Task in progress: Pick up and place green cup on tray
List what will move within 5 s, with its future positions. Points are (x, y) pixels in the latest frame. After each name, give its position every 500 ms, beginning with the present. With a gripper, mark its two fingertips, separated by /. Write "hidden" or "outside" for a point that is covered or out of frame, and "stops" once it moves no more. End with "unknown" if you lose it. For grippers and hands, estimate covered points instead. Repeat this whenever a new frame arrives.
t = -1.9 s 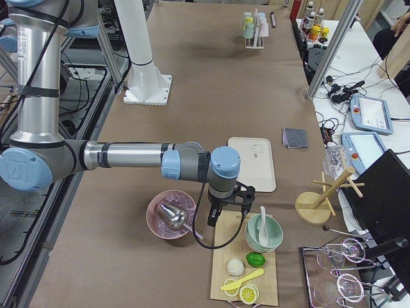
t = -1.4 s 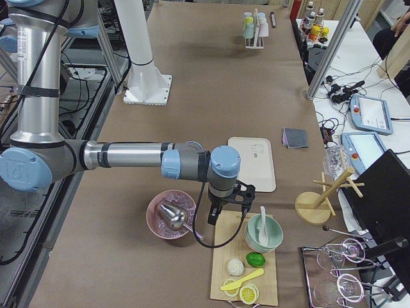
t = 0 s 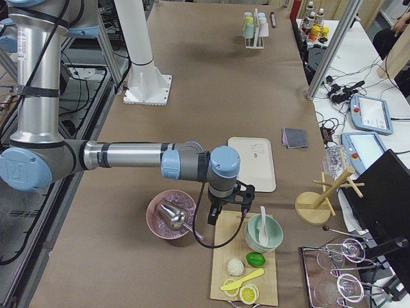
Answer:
robot's left gripper: outside/(238, 1) (234, 6)/(237, 11) (230, 17)/(232, 24) (228, 27)/(227, 36) (236, 24)/(229, 34) (241, 26)/(231, 34) (243, 31)/(234, 33) (244, 35)/(236, 34) (245, 39)/(239, 36) (247, 38)/(241, 34) (247, 37)/(241, 33)
robot's right gripper: (221, 199)/(214, 221) (222, 193)/(216, 215) (228, 180)/(225, 201) (239, 182)/(240, 203) (247, 177)/(248, 196) (241, 176)/(242, 194) (237, 179)/(239, 197) (239, 183)/(240, 198) (244, 184)/(247, 199) stops

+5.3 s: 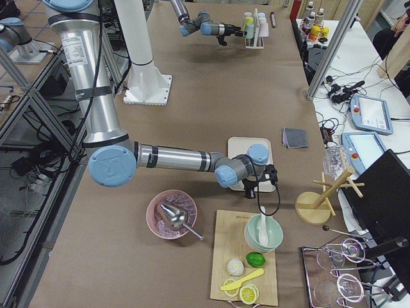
cream rectangular tray: (252, 164) (250, 163) (249, 161) (257, 154) (261, 131) (257, 111) (248, 93) (241, 88) (235, 89) (229, 89) (228, 90)
green cup: (249, 31) (249, 31) (249, 31) (249, 31) (250, 30) (250, 30) (250, 30) (251, 28) (251, 27) (252, 25) (251, 20)
robot's left gripper: (248, 36)/(242, 32) (249, 37)/(244, 33) (252, 36)/(246, 32) (254, 37)/(248, 33) (256, 36)/(250, 32) (257, 38)/(252, 34) (258, 39)/(252, 34) (258, 38)/(252, 35) (258, 38)/(254, 34) (259, 35)/(255, 31) (257, 30)/(254, 26)
robot's right gripper: (246, 190)/(248, 198) (247, 193)/(248, 194) (250, 188)/(251, 189) (257, 176)/(257, 177) (260, 157)/(260, 158) (254, 128)/(254, 129) (241, 113)/(241, 113) (233, 107)/(233, 108) (228, 104)/(228, 105) stops

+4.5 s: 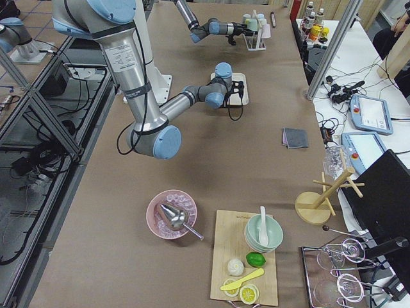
green cup: (252, 25) (251, 20) (250, 14) (249, 10) (245, 8) (241, 8) (239, 13) (237, 19) (232, 30) (230, 39) (228, 47)
robot's left gripper: (259, 35)/(255, 31) (257, 30)/(254, 26) (256, 23)/(253, 19) (255, 20)/(252, 18) (251, 15)/(248, 17) (248, 8)/(245, 16) (247, 12)/(243, 22) (245, 18)/(241, 29) (240, 32)/(234, 42) (236, 45)/(229, 53) (235, 49)/(228, 57)
robot's right gripper: (226, 106)/(226, 107) (225, 106)/(225, 107) (227, 100)/(227, 110) (235, 92)/(234, 106) (236, 105)/(237, 120) (230, 142)/(235, 160) (222, 168)/(226, 187) (220, 182)/(223, 203) (217, 184)/(218, 206) (214, 187)/(213, 210) (214, 189)/(212, 212)

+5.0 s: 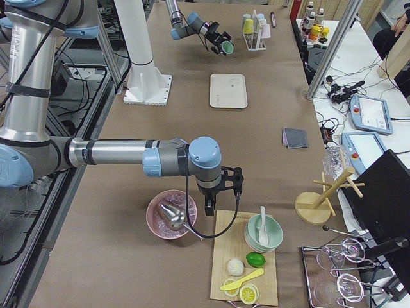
green cup: (227, 47) (227, 55) (227, 61) (228, 66) (229, 70) (229, 73) (228, 74) (227, 75) (226, 77) (226, 79) (226, 82)
robot's left gripper: (235, 50)/(228, 58) (234, 58)/(227, 66) (235, 64)/(228, 72) (236, 69)/(229, 77) (237, 74)/(231, 82) (237, 76)/(231, 84) (235, 78)/(228, 85) (233, 79)/(226, 85) stops

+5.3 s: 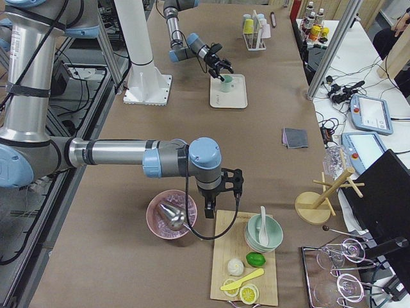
robot's left gripper: (234, 76)/(226, 83) (240, 56)/(231, 64) (253, 37)/(245, 44) (265, 10)/(259, 16) outside outside outside outside outside outside outside
robot's right gripper: (213, 191)/(212, 214) (214, 191)/(212, 214) (214, 191)/(212, 214) (214, 191)/(212, 214) (214, 191)/(213, 214) (214, 193)/(212, 216) (213, 200)/(212, 223) (210, 205)/(207, 228) stops

